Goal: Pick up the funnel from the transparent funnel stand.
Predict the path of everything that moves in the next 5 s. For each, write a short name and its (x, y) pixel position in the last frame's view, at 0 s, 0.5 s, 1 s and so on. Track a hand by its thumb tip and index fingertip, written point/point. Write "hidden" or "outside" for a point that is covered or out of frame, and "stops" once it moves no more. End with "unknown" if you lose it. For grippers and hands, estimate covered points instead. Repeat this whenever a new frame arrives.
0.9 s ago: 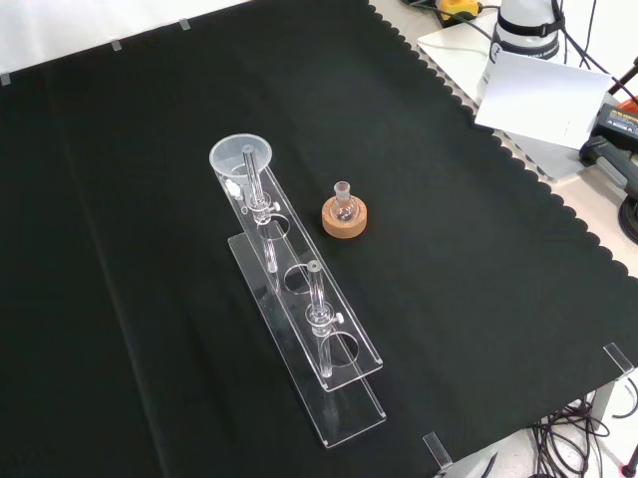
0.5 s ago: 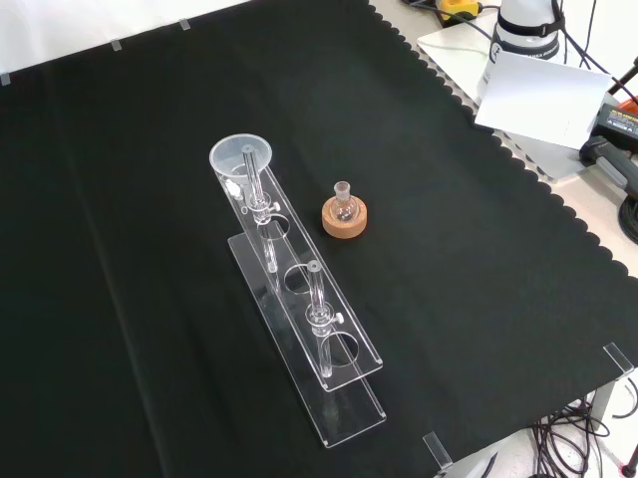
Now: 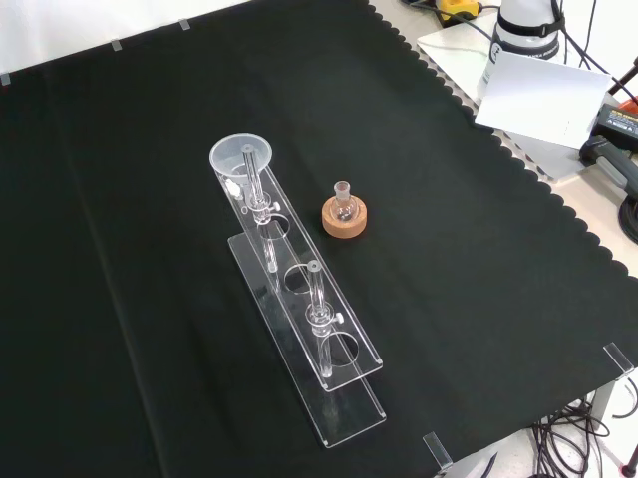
white five-fingered robot hand: outside outside outside outside (280, 53)/(197, 40) (305, 111)/(210, 101) (289, 144)/(186, 136) (292, 153)/(189, 155) (293, 158)/(191, 164) (291, 162)/(193, 172) (287, 165)/(195, 178)

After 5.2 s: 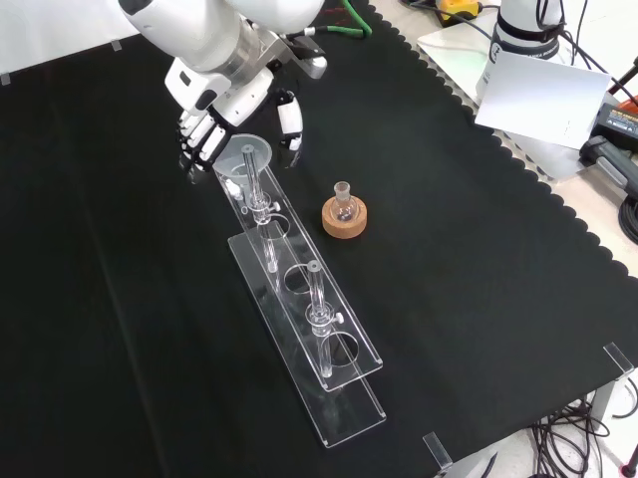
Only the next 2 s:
translucent plastic funnel: (243, 167) (243, 166) (244, 164) (242, 133) (249, 103)
white five-fingered robot hand: (285, 166)/(196, 180) (280, 167)/(199, 180) (278, 162)/(202, 170) (273, 140)/(198, 139) (281, 114)/(203, 111)

